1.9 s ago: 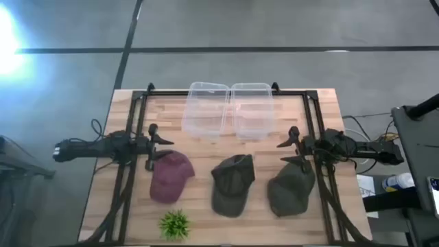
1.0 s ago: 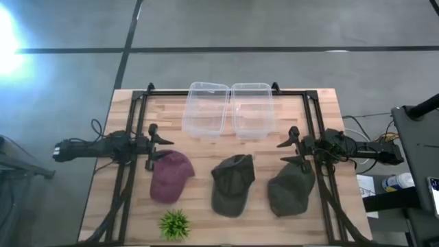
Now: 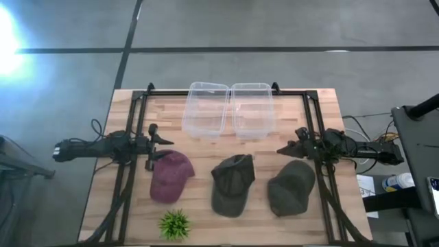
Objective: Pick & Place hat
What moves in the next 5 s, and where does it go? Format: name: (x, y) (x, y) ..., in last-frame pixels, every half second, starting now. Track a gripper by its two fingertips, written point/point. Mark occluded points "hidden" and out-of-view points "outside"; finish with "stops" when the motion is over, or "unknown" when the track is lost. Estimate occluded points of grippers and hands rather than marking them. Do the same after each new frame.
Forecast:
dark gray cap: (291, 188) (291, 188) (291, 188) (291, 188) (291, 189) (282, 175) (259, 140) (242, 112) (244, 110) (246, 109) (250, 107)
clear plastic bin: (252, 110) (252, 110) (252, 110) (252, 110) (252, 110) (252, 110) (252, 110) (253, 110) (257, 110) (262, 110) (264, 110)
robot's right gripper: (281, 153)/(277, 152) (281, 165)/(278, 165) (281, 169)/(282, 162) (283, 179)/(281, 170) (283, 184)/(281, 177) (285, 186)/(285, 186) (266, 143)/(266, 143) (249, 100)/(249, 100) (245, 93)/(245, 93) (251, 103)/(252, 102) (263, 97)/(265, 94)

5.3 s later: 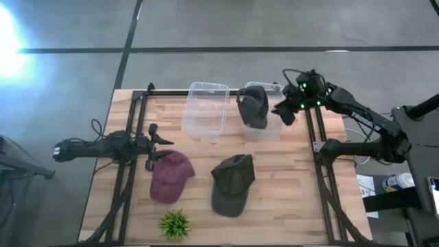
black cap: (232, 185) (232, 185) (232, 185) (231, 185) (228, 182) (224, 178) (237, 149) (254, 113) (269, 82) (275, 78) (270, 82)
robot's left gripper: (174, 144)/(173, 151) (174, 144)/(173, 151) (174, 144)/(173, 151) (174, 144)/(173, 151) (174, 144)/(173, 152) (174, 144)/(173, 152) (174, 144)/(173, 152) (174, 144)/(173, 152) (174, 144)/(173, 152) (173, 143)/(172, 150) (162, 133)/(157, 137)
robot's right gripper: (271, 114)/(273, 109) (269, 159)/(273, 156) (255, 181)/(261, 180) (242, 194)/(248, 193) (244, 191)/(245, 190) (239, 184)/(239, 184) (254, 152)/(254, 152) (272, 111)/(272, 111) (294, 88)/(294, 88) (287, 93)/(287, 93) (270, 111)/(273, 110)

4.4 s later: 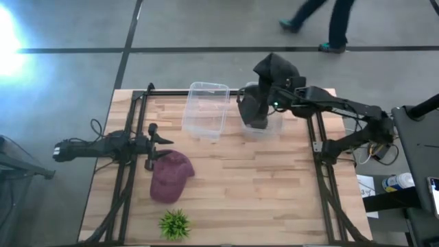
black cap: (276, 78) (271, 81) (266, 85) (261, 89) (262, 90) stops
maroon cap: (171, 176) (171, 176) (171, 176) (171, 176) (170, 177) (169, 178) (168, 179) (167, 183) (169, 177) (168, 159) (168, 157)
clear plastic bin: (263, 110) (260, 110) (256, 110) stops
robot's left gripper: (174, 143)/(173, 151) (164, 135)/(160, 139) (160, 122)/(156, 124) (166, 139)/(168, 143) (162, 162)/(162, 168) (162, 173)/(161, 181) (162, 176)/(160, 183) (160, 181)/(160, 188) (163, 175)/(163, 182) (167, 167)/(168, 174) (165, 181)/(165, 189)
robot's right gripper: (290, 89)/(291, 89) (270, 110)/(273, 109) (268, 112)/(274, 110) (259, 102)/(268, 96) (255, 104)/(264, 96) stops

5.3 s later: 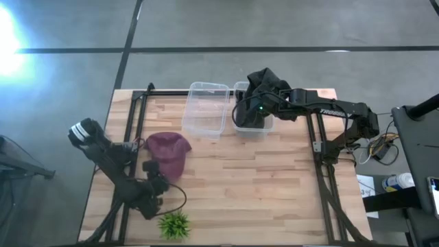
maroon cap: (167, 156) (167, 151) (167, 146) (167, 146) (167, 146) (190, 158) (220, 175) (228, 179) (228, 179) (231, 181) (233, 180)
robot's left gripper: (166, 176)/(166, 182) (162, 167)/(164, 173) (156, 161)/(161, 165) (172, 178)/(177, 179) (155, 141)/(161, 143) (180, 159)/(184, 161) (206, 169)/(208, 172) (200, 165)/(203, 170) (204, 175)/(204, 181) (217, 185)/(217, 191) (224, 190)/(224, 196)
robot's right gripper: (256, 103)/(264, 94) (255, 103)/(264, 94) (255, 103)/(264, 95) (256, 101)/(265, 93) (249, 106)/(256, 97) (248, 97)/(255, 87) (248, 121)/(252, 111) (267, 164)/(273, 155) (249, 189)/(257, 185) (244, 179)/(252, 175) (239, 164)/(246, 158)

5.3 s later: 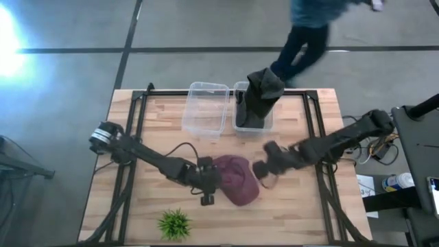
maroon cap: (234, 179) (232, 180) (231, 181) (230, 171) (228, 153) (225, 135) (216, 118) (210, 112) stops
robot's left gripper: (220, 180)/(220, 186) (221, 159)/(222, 165) (213, 170)/(213, 176) (216, 185)/(216, 191) (206, 176)/(208, 182) (191, 138)/(195, 142) (183, 129)/(186, 133) (182, 135)/(185, 139) (193, 141)/(196, 145) (194, 132)/(194, 138) (179, 138)/(179, 143)
robot's right gripper: (253, 169)/(260, 165) (256, 200)/(264, 199) (243, 203)/(250, 203) (235, 189)/(240, 189) (235, 179)/(235, 179) (238, 133)/(238, 133) (217, 114)/(217, 114) (209, 110)/(214, 106) (240, 130)/(243, 122) (277, 133)/(279, 126) (279, 135)/(280, 128)

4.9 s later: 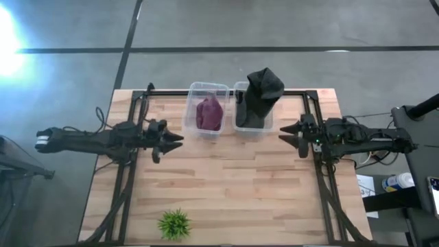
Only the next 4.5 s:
robot's left gripper: (182, 136)/(181, 141) (174, 142)/(173, 146) stops
robot's right gripper: (279, 137)/(280, 130) (283, 134)/(283, 127) (278, 139)/(278, 133) (274, 144)/(275, 138) (273, 148)/(274, 141) (273, 148)/(274, 141) (280, 153)/(279, 144) (281, 158)/(279, 149) stops

